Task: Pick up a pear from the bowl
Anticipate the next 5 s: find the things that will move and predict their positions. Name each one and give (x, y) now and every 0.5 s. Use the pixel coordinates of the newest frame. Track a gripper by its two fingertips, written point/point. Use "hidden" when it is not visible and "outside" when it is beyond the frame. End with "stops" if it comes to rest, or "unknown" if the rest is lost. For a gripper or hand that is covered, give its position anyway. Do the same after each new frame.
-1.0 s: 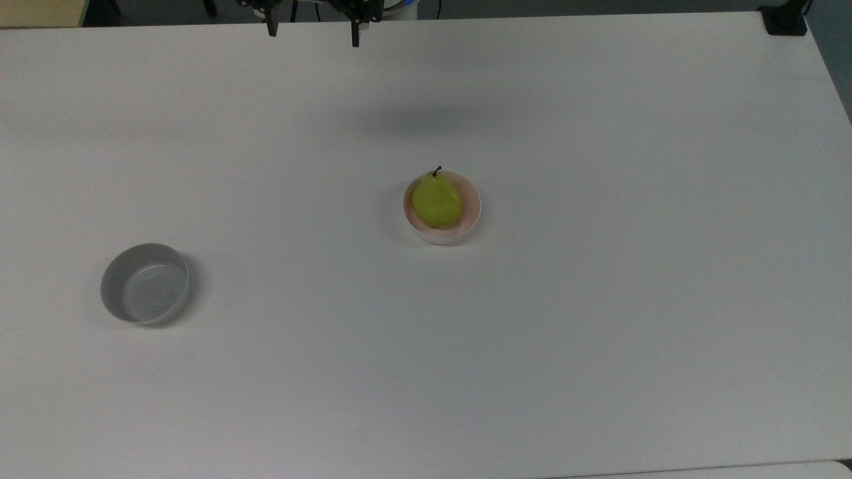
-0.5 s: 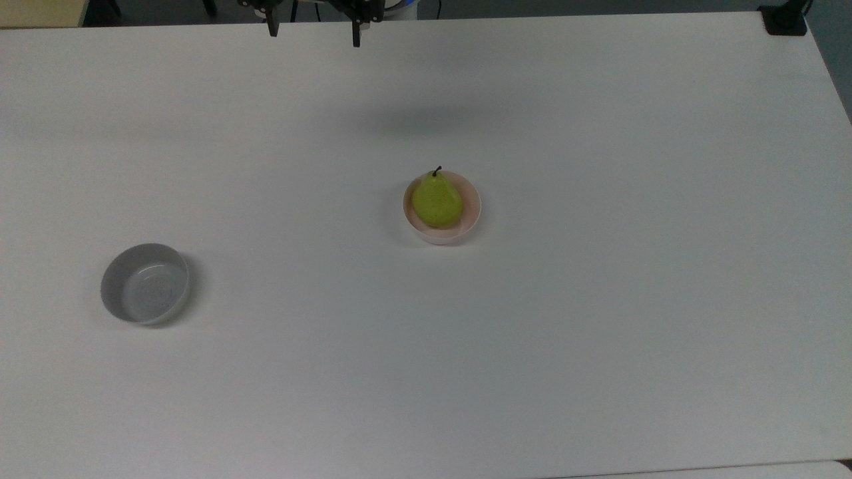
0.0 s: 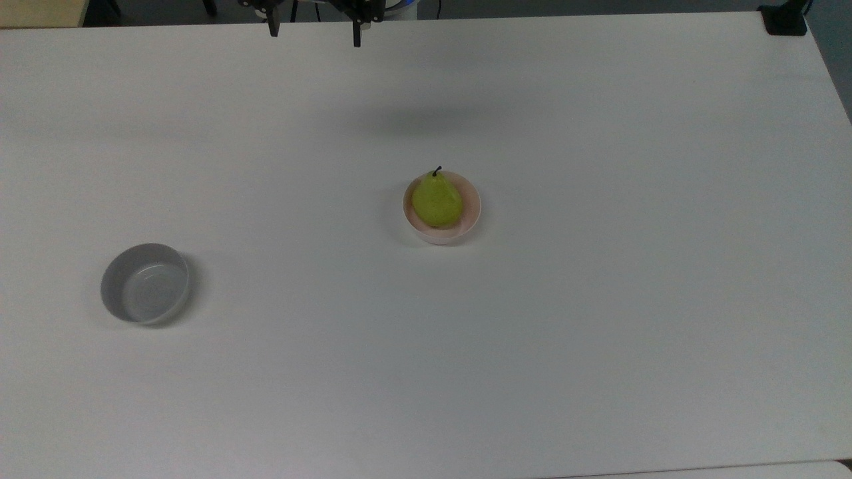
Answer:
gripper: (280, 33)/(355, 41) (288, 34)/(363, 42) (331, 39)/(405, 42) (368, 81)/(438, 79) (398, 148)/(460, 139) (404, 179)/(462, 169) (409, 196)/(465, 185) (412, 206)/(465, 195) (417, 212)/(467, 202) stops

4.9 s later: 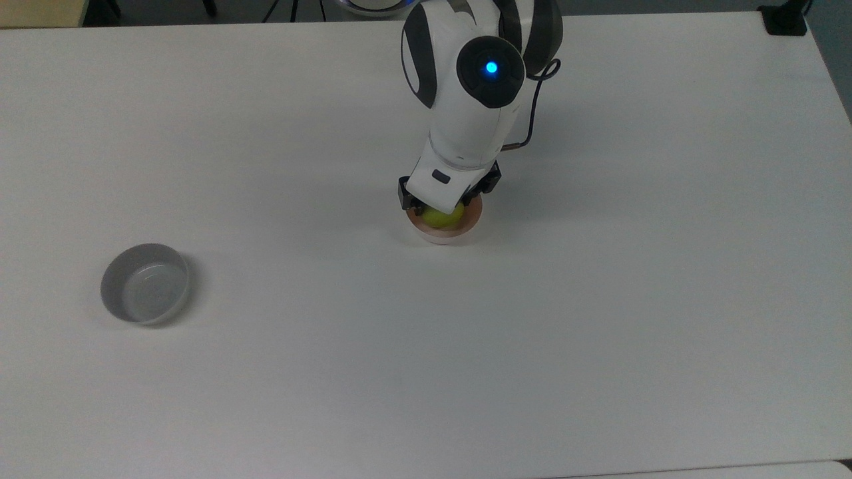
green pear: (441, 202) (438, 182) (408, 133) (359, 112) (265, 115) (272, 179) (278, 198) (282, 212) stops
gripper: (421, 215)/(464, 206) (416, 194)/(461, 186) (384, 139)/(435, 134) (330, 117)/(384, 113) (237, 118)/(293, 118) (245, 185)/(297, 183) (257, 215)/(304, 213) (256, 220)/(304, 218) (249, 219)/(308, 217) (248, 192)/(314, 194) (319, 117)/(390, 117)

